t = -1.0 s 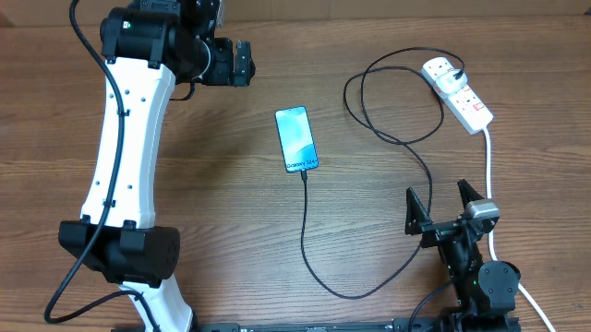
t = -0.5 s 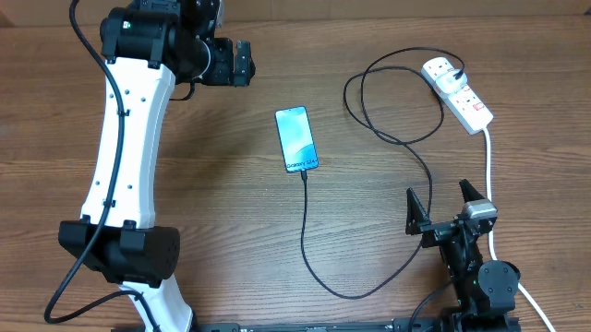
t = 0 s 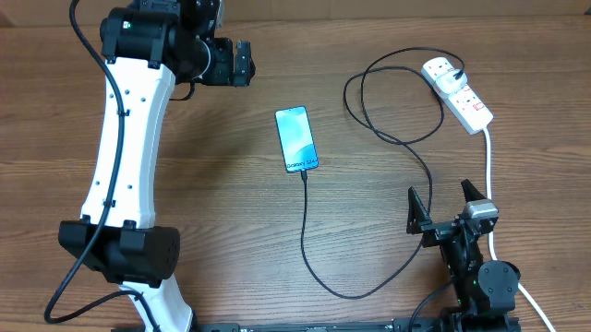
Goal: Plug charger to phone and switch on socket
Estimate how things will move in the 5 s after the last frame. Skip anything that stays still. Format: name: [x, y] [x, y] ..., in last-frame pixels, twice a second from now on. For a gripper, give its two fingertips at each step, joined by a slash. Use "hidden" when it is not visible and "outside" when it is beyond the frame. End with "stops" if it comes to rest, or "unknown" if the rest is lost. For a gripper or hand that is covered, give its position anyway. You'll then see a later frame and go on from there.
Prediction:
robot's left gripper: [201, 74]/[250, 72] [201, 74]/[250, 72] [201, 74]/[250, 72] [200, 85]/[249, 83] [189, 119]/[239, 117] [175, 164]/[222, 154] [170, 174]/[218, 166] [173, 192]/[220, 190] [175, 186]/[224, 194] [174, 186]/[223, 195] [154, 185]/[204, 186]

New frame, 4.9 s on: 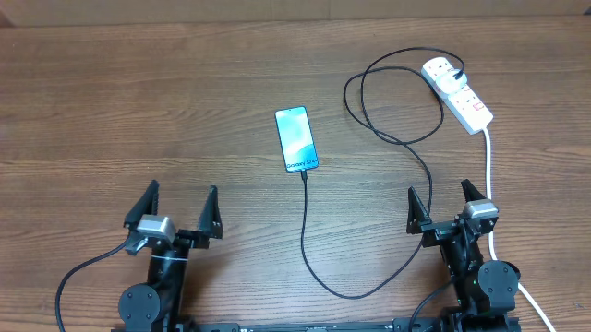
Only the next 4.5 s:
robot's left gripper: [158, 183]/[209, 187] [147, 200]/[195, 191] stops

